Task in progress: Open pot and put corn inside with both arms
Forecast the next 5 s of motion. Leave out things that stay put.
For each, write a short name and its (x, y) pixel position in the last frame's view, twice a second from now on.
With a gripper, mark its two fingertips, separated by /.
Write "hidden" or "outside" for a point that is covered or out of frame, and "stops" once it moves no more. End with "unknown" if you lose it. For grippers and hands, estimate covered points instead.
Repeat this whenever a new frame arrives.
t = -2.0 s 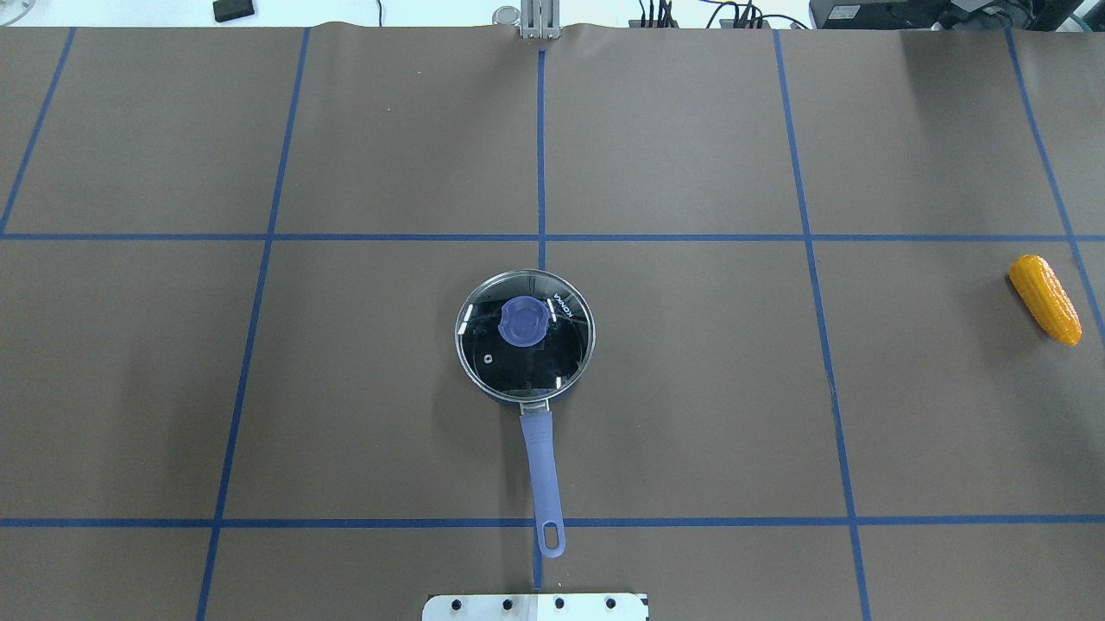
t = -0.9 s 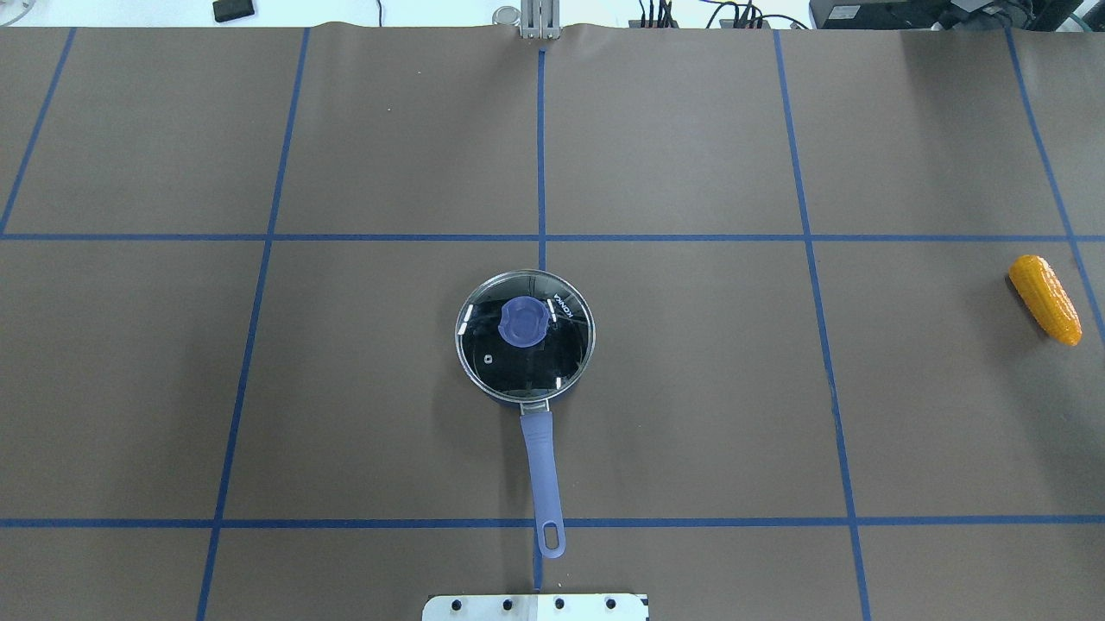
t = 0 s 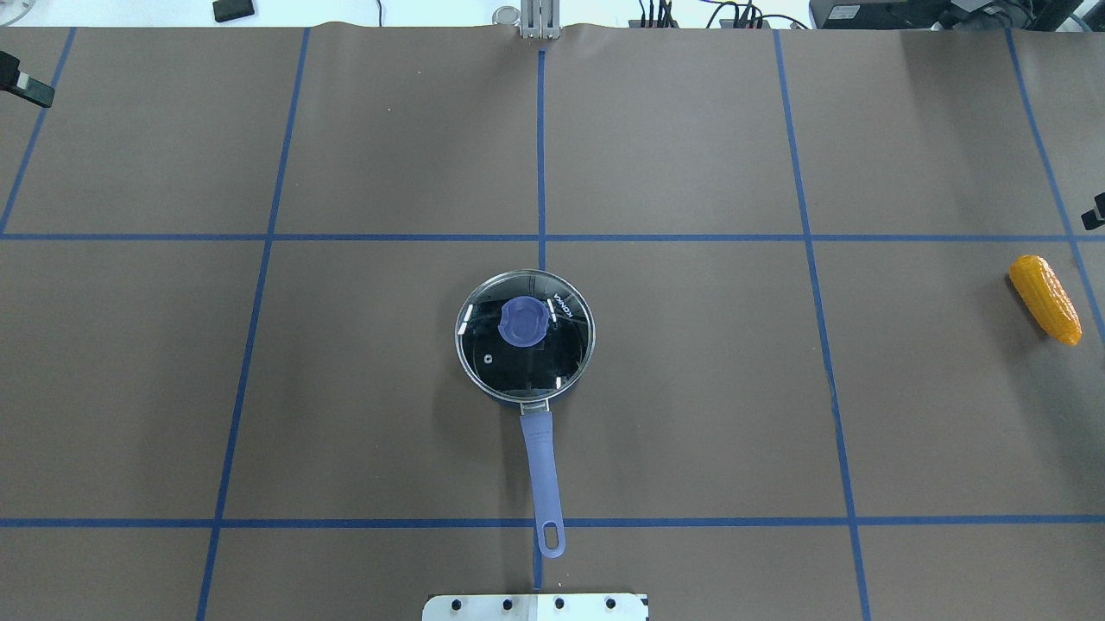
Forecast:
yellow corn cob: (1045, 298) (1045, 298) (1045, 298) (1045, 298) (1048, 298) (1050, 298) (1050, 298) (1050, 298) (1040, 277) (1028, 250) (1010, 191)
robot's left gripper: outside/(49, 100) (59, 108)/(115, 104) (103, 126)/(161, 121) (114, 128)/(173, 123) (117, 129)/(176, 124) (118, 131)/(177, 126) (117, 133)/(175, 129) (117, 133)/(175, 129) (139, 133)/(198, 127) (241, 148)/(303, 137) (335, 224)/(405, 210)
robot's right gripper: (1089, 222)/outside (1075, 249)/outside (1065, 270)/outside (1049, 284)/outside (1039, 298)/(1093, 282) (1029, 295)/(1081, 278) (1027, 289)/(1061, 278) (1028, 288)/(1056, 279) (1017, 276)/(1041, 268) (1002, 222)/(1028, 217) (986, 178)/(1014, 173)

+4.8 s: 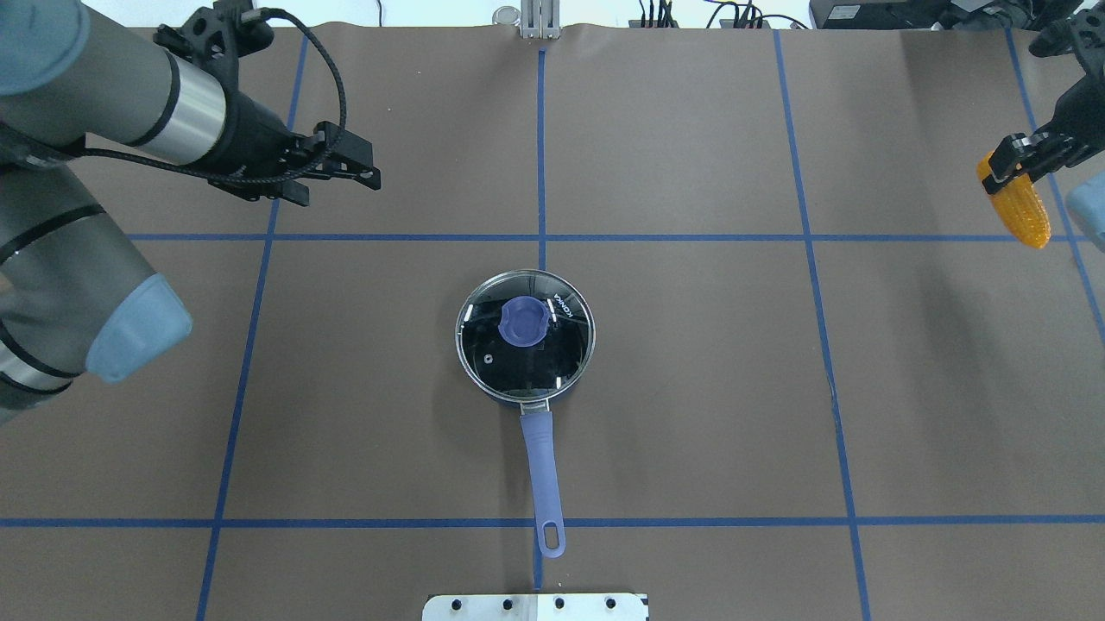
yellow corn cob: (1014, 198) (1002, 176) (994, 165) (994, 164) (992, 162) (989, 160) stops
robot's left gripper: (311, 198)/(377, 183) (392, 285)/(467, 273) (466, 323)/(543, 312) (490, 316)/(564, 306) (492, 307)/(564, 303) (490, 303)/(560, 301) (490, 304)/(560, 303) (489, 307)/(556, 306) (492, 315)/(555, 314) (501, 316)/(551, 316) (505, 316)/(552, 316)
robot's right gripper: (990, 187)/(1018, 182) (977, 162)/(1006, 157) (970, 151)/(999, 146) (969, 150)/(998, 145) (968, 147)/(997, 143) (964, 146)/(993, 143) stops

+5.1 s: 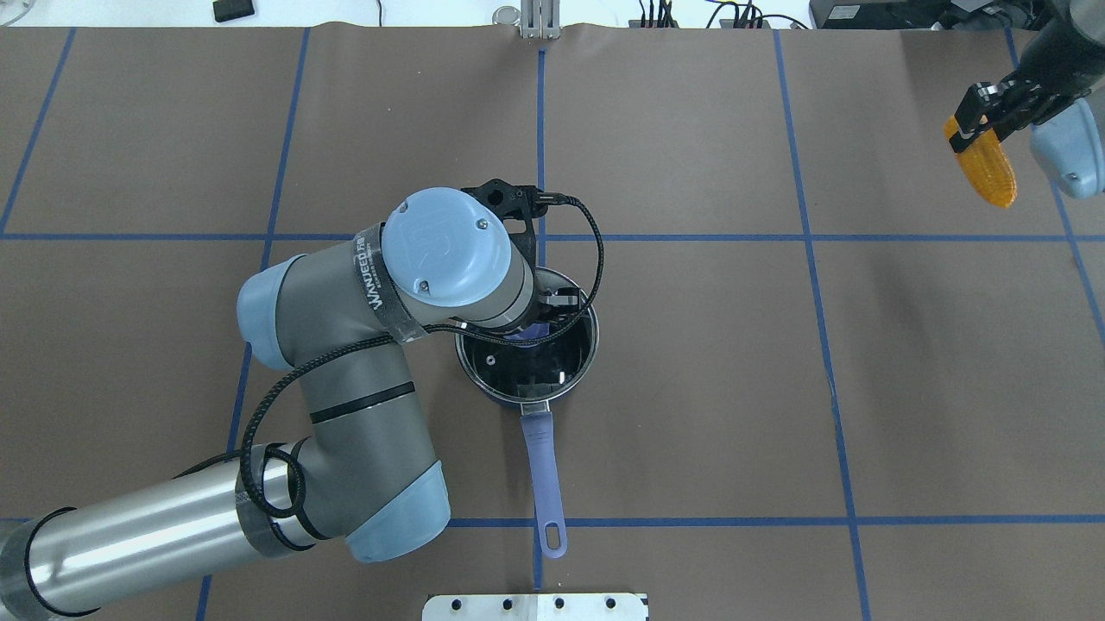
yellow corn cob: (981, 160) (941, 147) (844, 154) (733, 181) (633, 233) (555, 293) (535, 328) (530, 359) (521, 349) (509, 343) (511, 342)
glass lid with blue knob: (527, 331) (481, 322) (375, 304) (281, 288) (215, 287) (161, 304) (147, 307) (133, 310) (123, 314) stops
robot's left gripper: (506, 315)/(552, 315) (459, 302)/(508, 306) (358, 282)/(404, 291) (255, 262)/(297, 274) (191, 260)/(226, 271) (136, 282)/(169, 293) (121, 286)/(154, 297) (108, 289)/(141, 300) (98, 295)/(132, 305) stops
robot's right gripper: (956, 146)/(985, 142) (919, 128)/(949, 127) (823, 132)/(855, 135) (713, 158)/(746, 164) (611, 200)/(644, 208) (541, 261)/(574, 268) (523, 310)/(555, 316) (521, 327)/(553, 332) (498, 294)/(567, 304) (510, 228)/(581, 241) (518, 199)/(591, 214)

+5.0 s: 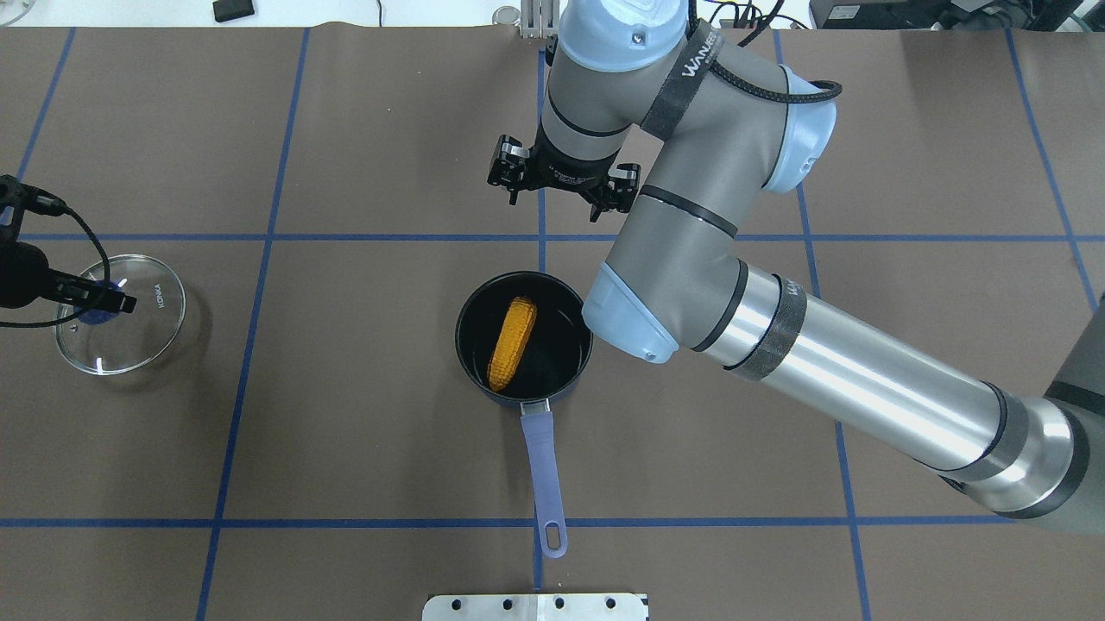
robot's left gripper: (95, 294)/(130, 305) (99, 289)/(134, 300) (103, 287)/(138, 298) (107, 289)/(142, 300) (99, 285)/(146, 301) (101, 279)/(151, 296) (15, 233)/(61, 245) outside outside outside outside
robot's right gripper: (518, 199)/(591, 214) (519, 198)/(591, 213) (520, 198)/(593, 212) (520, 197)/(593, 212) (526, 189)/(599, 204) (571, 157)/(644, 170) (769, 103)/(838, 106) (966, 107)/(1032, 100) outside outside outside

